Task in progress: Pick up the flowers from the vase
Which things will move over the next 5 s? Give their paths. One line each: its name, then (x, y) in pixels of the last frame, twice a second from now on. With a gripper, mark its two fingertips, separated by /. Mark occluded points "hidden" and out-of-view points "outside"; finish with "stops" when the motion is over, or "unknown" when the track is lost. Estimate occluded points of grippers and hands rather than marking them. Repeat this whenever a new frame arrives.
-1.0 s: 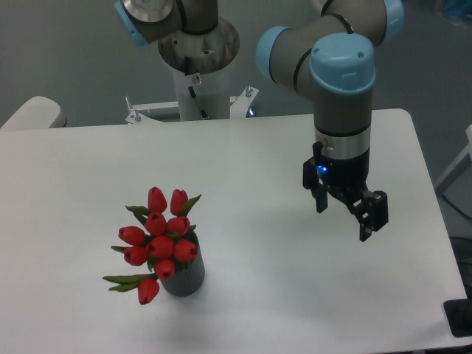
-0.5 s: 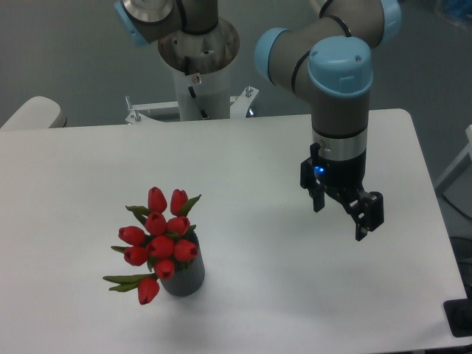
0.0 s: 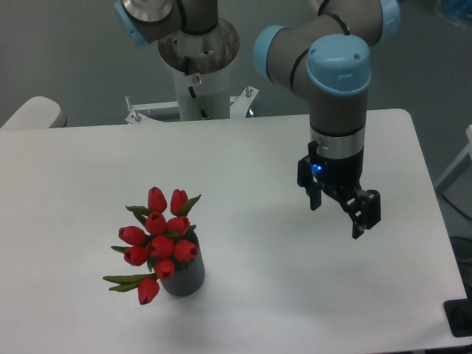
gripper: (357, 234)/(318, 208) (346, 227)/(308, 202) (299, 220)/(257, 197) (242, 221)/(205, 192) (218, 228)/(183, 196) (210, 244)/(176, 212) (209, 253)/(176, 219) (198, 256)/(166, 222) (190, 257)/(159, 222) (185, 260)/(157, 227) (180, 257)/(163, 238)

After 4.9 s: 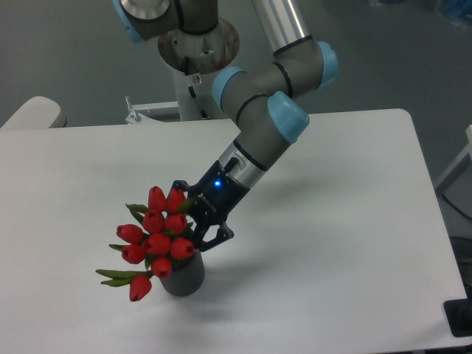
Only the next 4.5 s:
red tulip bouquet: (154, 243) (160, 244) (162, 237) (169, 225) (176, 212) (187, 198) (221, 206) (269, 215) (317, 224) (318, 220)
gripper: (180, 258)/(161, 236) (180, 256)/(167, 241) (181, 249)/(166, 233) (185, 242)/(167, 226) (188, 228)/(167, 212) (197, 220)/(175, 203) (223, 226)/(200, 211) (289, 246)/(265, 232) (311, 245)/(288, 232) (313, 239)/(290, 226)

